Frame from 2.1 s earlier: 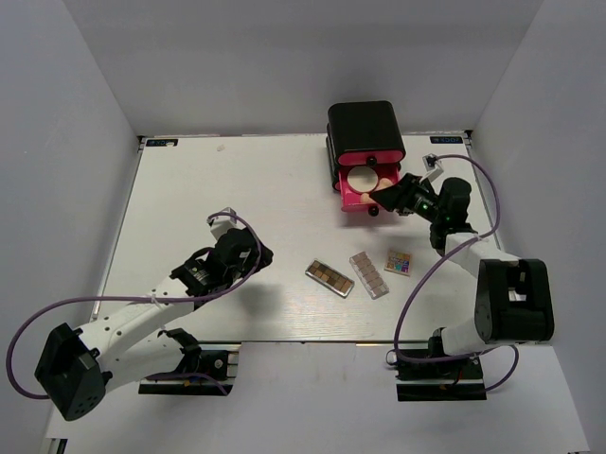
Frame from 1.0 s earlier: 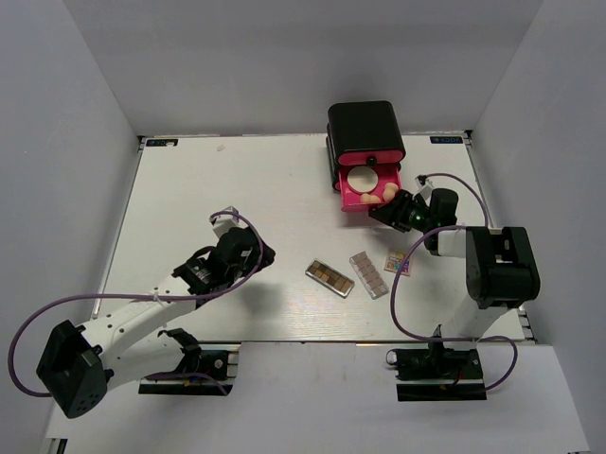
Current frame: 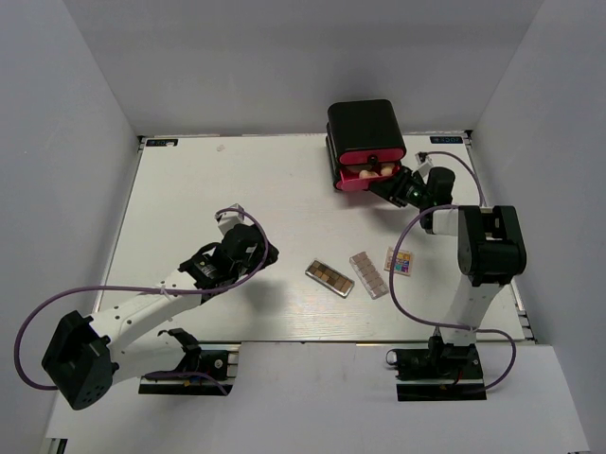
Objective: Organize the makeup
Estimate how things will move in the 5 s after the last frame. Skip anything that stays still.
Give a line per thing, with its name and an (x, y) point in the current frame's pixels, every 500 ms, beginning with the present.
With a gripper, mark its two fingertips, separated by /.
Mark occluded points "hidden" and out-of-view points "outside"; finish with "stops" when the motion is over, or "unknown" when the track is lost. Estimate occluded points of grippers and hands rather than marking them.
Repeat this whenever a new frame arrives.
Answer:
pink drawer with black knob: (368, 168) (364, 154) stops
pink drawer with black knob: (363, 169) (360, 167) (358, 166) (358, 166) (358, 166) (358, 167) (361, 182) (363, 192) stops
robot's left gripper: (261, 257)/(276, 250) (263, 253)/(279, 247) (264, 253)/(280, 247) (264, 254)/(280, 248) (267, 253)/(283, 247) (269, 250)/(285, 244) (275, 249)/(290, 244) (284, 258)/(302, 253) (295, 258)/(315, 251) (303, 264)/(325, 255) (304, 279)/(325, 265)
robot's right gripper: (370, 187)/(374, 189) (361, 171)/(366, 174) (359, 190)/(366, 195) (360, 182)/(366, 186) (358, 182)/(365, 186) (355, 182)/(360, 185) (358, 201)/(363, 204) (360, 210)/(364, 213) (359, 209)/(371, 215) (367, 218)/(381, 221) (372, 220)/(387, 216)

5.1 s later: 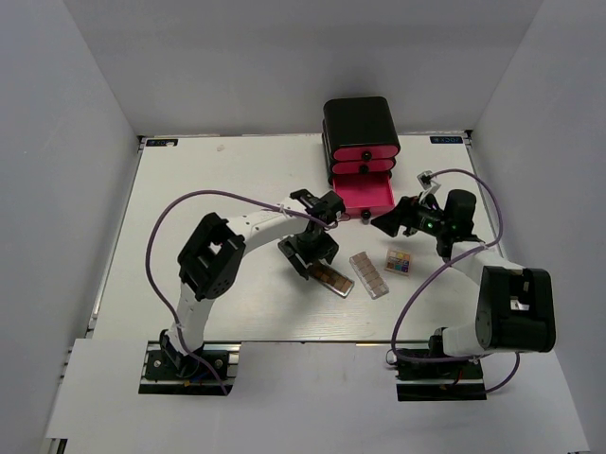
long brown eyeshadow palette: (329, 278) (329, 278) (332, 264) (336, 243) (354, 219) (365, 202) (363, 189) (363, 183) (365, 182) (365, 191) (364, 201)
robot's left gripper: (307, 277)/(327, 264) (313, 279)/(331, 264) (315, 278)/(329, 266) (321, 243)/(334, 229) (334, 223)/(347, 209) (352, 205)/(364, 191) (348, 188)/(356, 172) (352, 189)/(357, 173) (355, 188)/(360, 172) (354, 194)/(363, 168) (332, 208)/(346, 183)
robot's right gripper: (372, 220)/(386, 216) (373, 224)/(387, 219) (375, 224)/(388, 219) (378, 210)/(387, 205) (379, 205)/(388, 200) (392, 203)/(404, 199) (404, 195)/(417, 194) (406, 193)/(419, 192) (405, 194)/(419, 193) (405, 195)/(419, 194) (387, 222)/(400, 207)

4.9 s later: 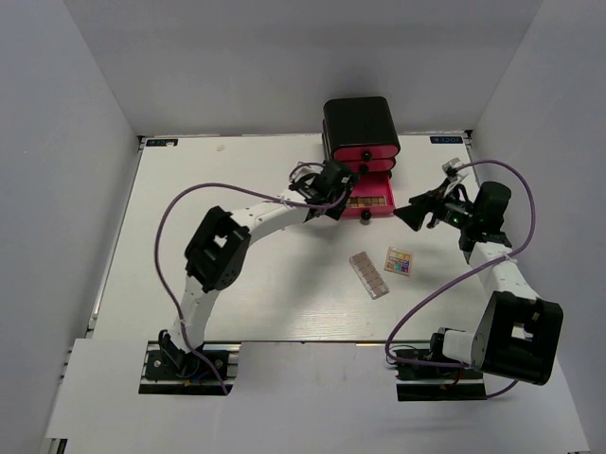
long pale pink eyeshadow palette: (369, 275) (369, 275) (369, 275) (369, 275) (368, 261) (356, 195) (362, 184) (362, 185) (365, 194) stops
robot's left gripper: (343, 204)/(356, 179) (274, 228)/(288, 206) (262, 240)/(277, 222) (259, 250)/(276, 232) (258, 253)/(276, 236) (258, 253)/(276, 236) (259, 253)/(278, 236) (262, 252)/(281, 235) stops
robot's right gripper: (393, 210)/(408, 200) (370, 258)/(379, 238) (358, 278)/(375, 263) (359, 280)/(378, 264) (358, 276)/(369, 265) (350, 195)/(358, 179) (361, 184)/(362, 166) (360, 193)/(359, 176) (363, 201)/(361, 183) (366, 202)/(363, 183) (366, 198)/(365, 176)

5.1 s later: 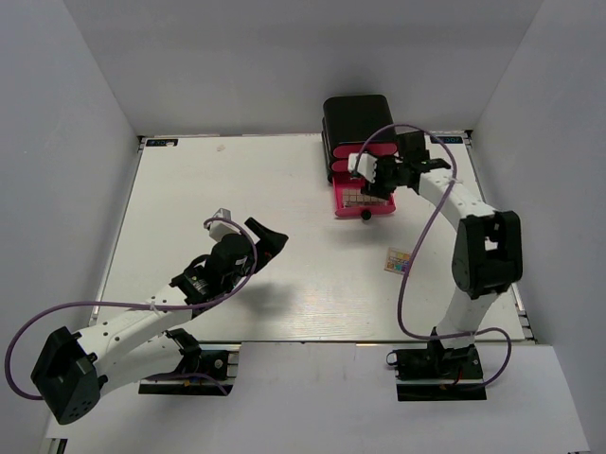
square multicolor eyeshadow palette: (399, 262) (399, 262) (399, 262) (398, 261) (393, 255) (381, 201) (366, 189) stops
robot's right gripper: (367, 192)/(369, 172) (386, 258)/(394, 235) (391, 270)/(399, 248) (393, 273)/(399, 251) (389, 266)/(392, 246) (376, 200)/(380, 178) (362, 197)/(366, 176) (363, 199)/(366, 175) (359, 214)/(368, 194) (362, 249)/(370, 247) (361, 222)/(368, 226)

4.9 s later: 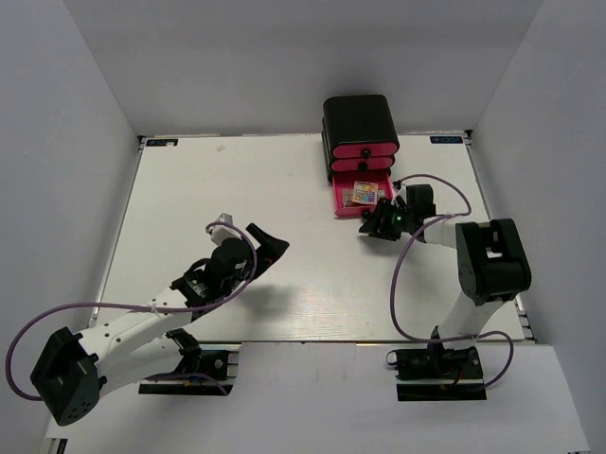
pink drawer with black knob: (364, 195) (360, 188) (359, 180) (360, 177) (360, 177) (359, 175) (358, 171) (358, 167) (357, 165) stops
long brown eyeshadow palette: (364, 201) (361, 195) (360, 187) hidden hidden hidden hidden hidden hidden hidden hidden
long pale pink eyeshadow palette: (364, 197) (361, 191) (360, 182) (361, 179) (361, 179) hidden hidden hidden hidden hidden hidden
square multicolor eyeshadow palette: (365, 193) (363, 188) (362, 179) (361, 175) (361, 175) hidden hidden hidden hidden hidden hidden
robot's left gripper: (267, 259)/(286, 243) (270, 256)/(290, 240) (270, 256)/(291, 240) (271, 255)/(292, 239) (272, 253)/(293, 238) (273, 253)/(294, 238) (275, 253)/(296, 238) (277, 251)/(298, 236) (279, 249)/(301, 235) stops
robot's right gripper: (360, 230)/(369, 233) (362, 210)/(366, 212) (364, 196)/(368, 198) (368, 187)/(372, 189) (375, 200)/(376, 200) (373, 192)/(373, 193) (368, 186)/(370, 188) (366, 178)/(368, 181) (365, 177)/(368, 180) (366, 175)/(368, 180) (367, 181)/(370, 186)

